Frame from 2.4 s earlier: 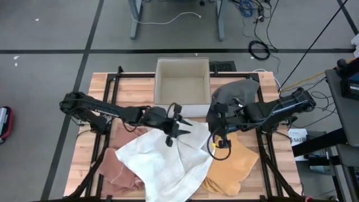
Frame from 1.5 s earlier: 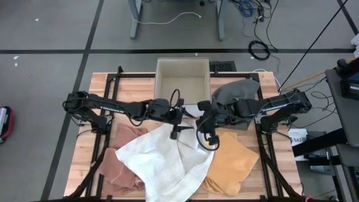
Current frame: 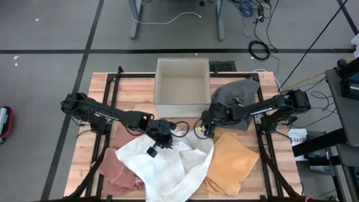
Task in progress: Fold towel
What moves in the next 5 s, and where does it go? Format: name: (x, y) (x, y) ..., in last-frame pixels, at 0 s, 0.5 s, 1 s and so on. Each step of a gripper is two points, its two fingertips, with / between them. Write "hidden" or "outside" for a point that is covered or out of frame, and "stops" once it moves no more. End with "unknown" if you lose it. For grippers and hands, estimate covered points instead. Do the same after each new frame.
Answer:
white plaid towel: (168, 160) (168, 160) (169, 160) (172, 155) (176, 150) (176, 147) (174, 145) (173, 145) (170, 154) (169, 159) (169, 158)
robot's left gripper: (172, 148)/(172, 148) (172, 146)/(172, 146) (171, 142)/(171, 142) (178, 113)/(178, 113) (176, 90)/(177, 90) (174, 78)/(175, 78) (172, 68)/(172, 69) (154, 87)/(154, 88) (137, 117)/(137, 117) (141, 127)/(139, 132) (144, 129)/(142, 135)
robot's right gripper: (202, 125)/(203, 120) (202, 130)/(203, 126) (201, 126)/(201, 126) (214, 131)/(214, 131) (224, 136)/(224, 136) (232, 118)/(232, 118) (235, 112)/(235, 112) (221, 146)/(221, 146) (206, 174)/(206, 174) (202, 195)/(200, 192) (198, 194)/(196, 187)

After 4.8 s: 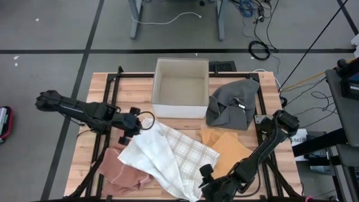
robot's left gripper: (143, 128)/(140, 134) (145, 132)/(143, 137) (145, 132)/(143, 137) (146, 131)/(144, 137) (151, 132)/(148, 137) (152, 134)/(149, 140) (155, 123)/(154, 129) (152, 125)/(151, 129) (153, 126)/(153, 126) (162, 138)/(161, 139) (170, 141)/(168, 145)
robot's right gripper: (201, 195)/(198, 188) (195, 193)/(194, 186) (194, 189)/(192, 183) (195, 186)/(194, 181) (198, 184)/(197, 180) (194, 190)/(192, 186) (192, 188)/(190, 184) (192, 188)/(190, 184) (192, 187)/(190, 183) (183, 176)/(182, 172) (181, 175)/(180, 170)

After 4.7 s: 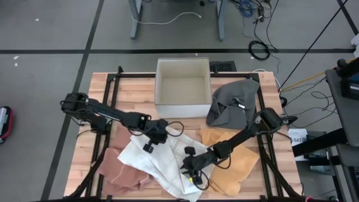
robot's left gripper: (165, 141)/(164, 143) (172, 140)/(169, 146) (168, 141)/(165, 146) (165, 142)/(165, 143) (165, 139)/(165, 139) (151, 156)/(151, 156) (143, 160)/(142, 162) (144, 163)/(143, 165) (145, 163)/(144, 165) (147, 158)/(146, 160) (147, 159)/(146, 161)
robot's right gripper: (181, 174)/(180, 169) (181, 174)/(180, 170) (180, 174)/(179, 170) (181, 175)/(179, 170) (185, 173)/(184, 169) (192, 172)/(191, 167) (195, 188)/(194, 184) (198, 190)/(196, 185) (198, 193)/(195, 185) (198, 194)/(195, 187) (198, 184)/(196, 177)

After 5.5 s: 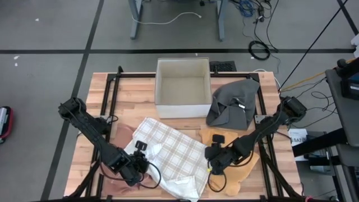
white plaid towel: (169, 158) (169, 158) (169, 158) (169, 158) (169, 158) (169, 158) (169, 158) (172, 158) (181, 158) (186, 158) (186, 158)
robot's left gripper: (147, 160)/(146, 162) (147, 159)/(147, 162) (148, 158)/(147, 161) (148, 158)/(147, 161) (148, 159)/(148, 161) (149, 159)/(148, 161) (149, 159)/(148, 161) (150, 155)/(149, 157) (150, 151)/(150, 154) (157, 142)/(157, 144) (161, 122)/(162, 124)
robot's right gripper: (208, 160)/(208, 152) (215, 165)/(214, 158) (212, 162)/(211, 157) (210, 168)/(209, 165) (211, 166)/(210, 163) (213, 166)/(212, 162) (210, 161)/(209, 158) (211, 148)/(211, 148) (227, 145)/(227, 145) (235, 150)/(235, 150) (234, 153)/(234, 153)

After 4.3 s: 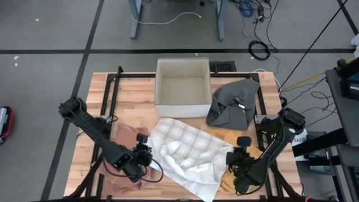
robot's left gripper: (152, 147)/(152, 150) (160, 128)/(160, 130) (166, 122)/(166, 124) (166, 118)/(167, 119) (168, 109)/(168, 109) (162, 109)/(162, 109) (163, 109)/(164, 112) (161, 111)/(162, 115) (172, 129)/(172, 133) (178, 133)/(178, 137) (179, 136)/(179, 140)
robot's right gripper: (234, 147)/(234, 147) (234, 152)/(234, 152) (233, 154)/(233, 154) (233, 155)/(233, 155) (233, 154)/(233, 154) (240, 149)/(240, 149) (244, 153)/(245, 149) (233, 169)/(235, 163) (217, 172)/(217, 166) (215, 170)/(215, 165) (211, 168)/(210, 163)

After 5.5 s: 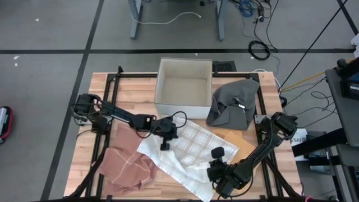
robot's left gripper: (178, 137)/(178, 137) (170, 130)/(170, 130) (148, 129)/(148, 129) (147, 138)/(147, 138) (146, 141)/(146, 141) (146, 142)/(146, 142) (146, 142)/(146, 142) (146, 141)/(146, 141) (146, 141)/(146, 141) (148, 132)/(148, 132) (145, 132)/(145, 132)
robot's right gripper: (210, 163)/(210, 163) (213, 163)/(213, 163) (220, 159)/(220, 159) (223, 177)/(222, 172) (214, 176)/(216, 169) (213, 173)/(216, 167) (212, 179)/(214, 174) (205, 175)/(207, 169) (206, 169)/(206, 169) (211, 170)/(211, 170) (210, 187)/(210, 187)

